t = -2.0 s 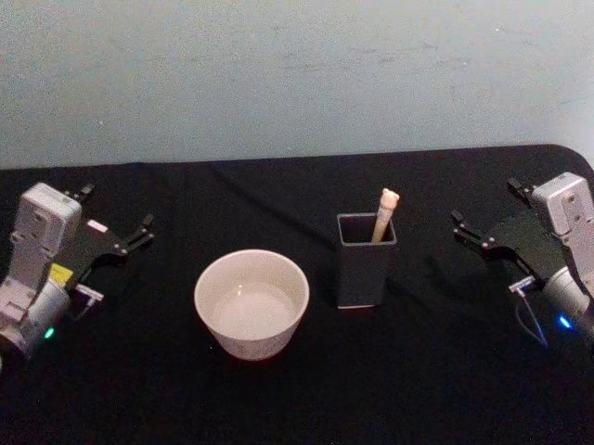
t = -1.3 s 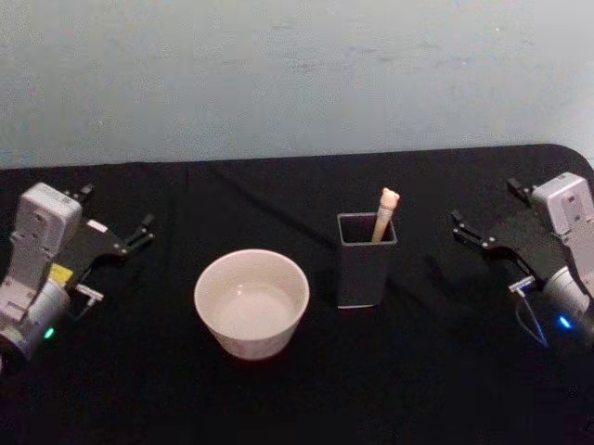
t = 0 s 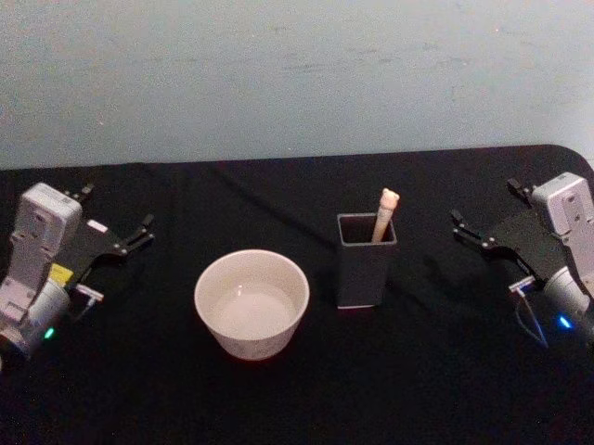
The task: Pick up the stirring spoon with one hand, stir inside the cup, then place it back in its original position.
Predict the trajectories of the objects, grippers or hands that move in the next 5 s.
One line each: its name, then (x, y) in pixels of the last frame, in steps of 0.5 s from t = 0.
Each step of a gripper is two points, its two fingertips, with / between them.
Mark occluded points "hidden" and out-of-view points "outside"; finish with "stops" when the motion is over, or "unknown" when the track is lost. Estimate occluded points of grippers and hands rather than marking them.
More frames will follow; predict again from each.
metal spoon with beige bear handle: (376, 240) (376, 240) (376, 240) (376, 240) (376, 240) (376, 240) (376, 240) (375, 240) (375, 240) (377, 223) (380, 203)
robot's right gripper: (455, 215)/(507, 185) (452, 215)/(504, 184) (430, 225)/(477, 196) (398, 240)/(437, 210) (371, 221)/(409, 193) (360, 215)/(398, 187) (361, 215)/(399, 187) (367, 209)/(391, 192) (377, 204)/(385, 198) (376, 202)/(385, 196) (381, 171)/(390, 164)

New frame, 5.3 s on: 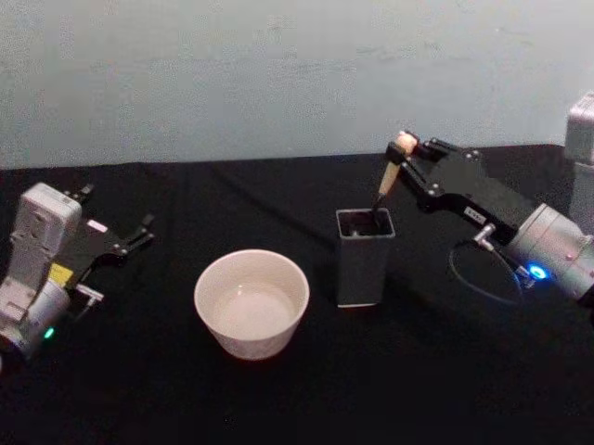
metal spoon with beige bear handle: (381, 190) (377, 164) (325, 184) (278, 235) (261, 250) (252, 265) (264, 261) (258, 277) (251, 293) (260, 267) (275, 265)
robot's right gripper: (391, 148)/(401, 140) (395, 120)/(405, 111) (335, 136)/(344, 126) (279, 196)/(286, 184) (257, 216)/(263, 203) (246, 231)/(252, 219) (257, 228)/(263, 215) (273, 250)/(279, 237) (246, 261)/(252, 247) (251, 230)/(259, 218) (270, 226)/(277, 214)

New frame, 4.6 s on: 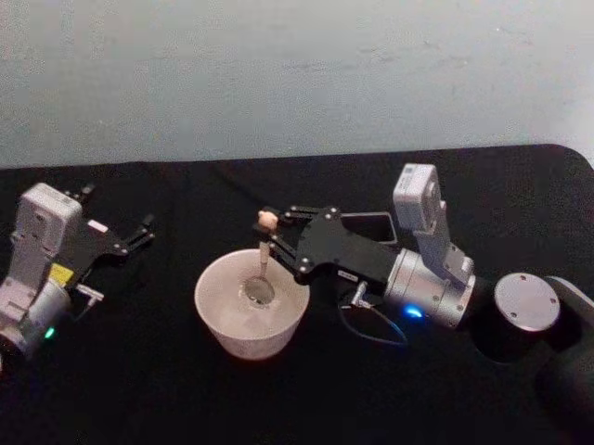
metal spoon with beige bear handle: (263, 261) (278, 265) (265, 291) (255, 275) (260, 262) (270, 260) (285, 283) (252, 285) (260, 258) (276, 263) (263, 283)
robot's right gripper: (256, 226)/(263, 215) (273, 228)/(281, 216) (263, 261)/(269, 248) (244, 241)/(251, 229) (260, 223)/(268, 211) (265, 222)/(273, 210) (280, 249)/(287, 236) (246, 252)/(253, 239) (254, 223)/(261, 212) (276, 227)/(284, 216) (251, 255)/(258, 242)

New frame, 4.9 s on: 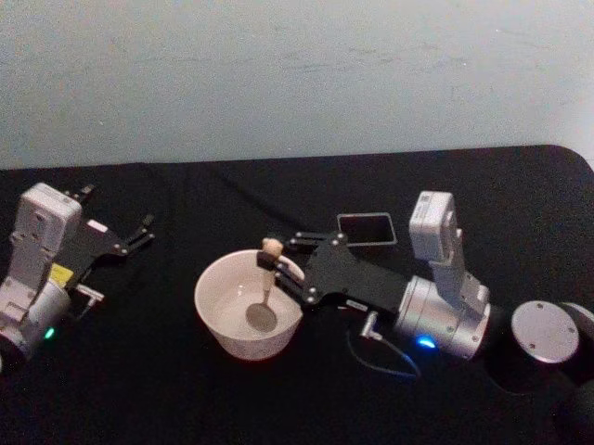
metal spoon with beige bear handle: (265, 288) (251, 262) (280, 228) (308, 194) (336, 159) (377, 167) (380, 184) (372, 207) (362, 231) (361, 239) (365, 241)
robot's right gripper: (261, 254)/(268, 241) (245, 228)/(253, 217) (262, 212)/(270, 200) (279, 173)/(288, 160) (346, 127)/(356, 114) (389, 134)/(399, 121) (386, 152)/(396, 140) (372, 175)/(381, 164) (360, 198)/(368, 189) (359, 205)/(368, 197) (360, 205)/(369, 196)

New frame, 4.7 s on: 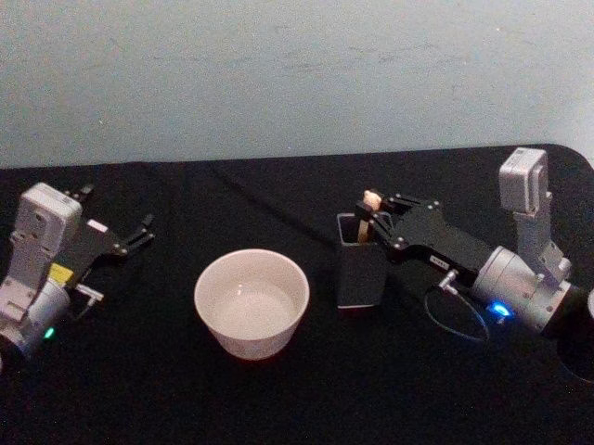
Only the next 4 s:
metal spoon with beige bear handle: (361, 240) (367, 241) (373, 242) stops
robot's right gripper: (359, 206)/(368, 197) (360, 205)/(369, 196) (351, 210)/(373, 189) (344, 219)/(382, 182) (384, 155)/(431, 125) (414, 193)/(463, 176) stops

